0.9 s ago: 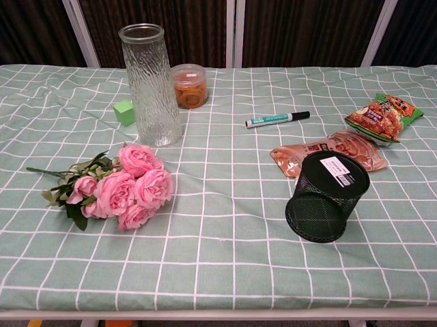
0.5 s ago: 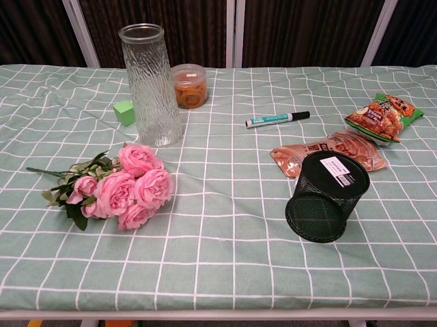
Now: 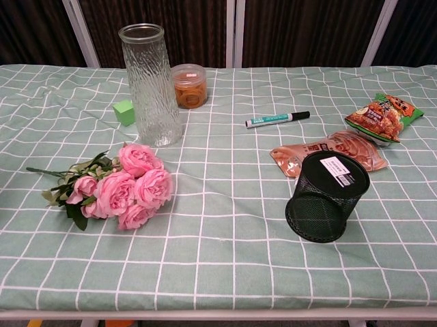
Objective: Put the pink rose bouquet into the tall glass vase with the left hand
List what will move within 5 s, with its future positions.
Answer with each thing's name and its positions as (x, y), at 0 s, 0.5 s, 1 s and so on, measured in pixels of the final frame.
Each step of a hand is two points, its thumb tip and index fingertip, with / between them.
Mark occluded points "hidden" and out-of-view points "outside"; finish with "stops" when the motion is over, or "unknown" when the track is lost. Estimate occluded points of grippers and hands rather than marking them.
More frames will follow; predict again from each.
pink rose bouquet: (111, 187) (111, 187) (111, 187) (111, 188) (111, 189) (113, 189) (112, 189) (91, 189) (54, 119) (37, 42) (65, 12)
left robot hand: outside (23, 181)/(68, 118) (83, 188)/(124, 128) (115, 211)/(160, 151) (114, 211)/(158, 151) (119, 213)/(163, 155) (127, 209)/(165, 163) (119, 200)/(145, 166) (76, 117)/(90, 80) outside outside

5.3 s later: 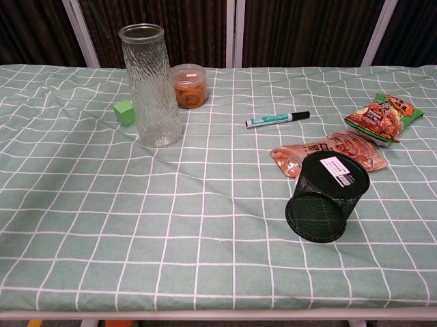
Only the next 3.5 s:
pink rose bouquet: (97, 12) (143, 4) (144, 4) (131, 11) (114, 14) (127, 17) stops

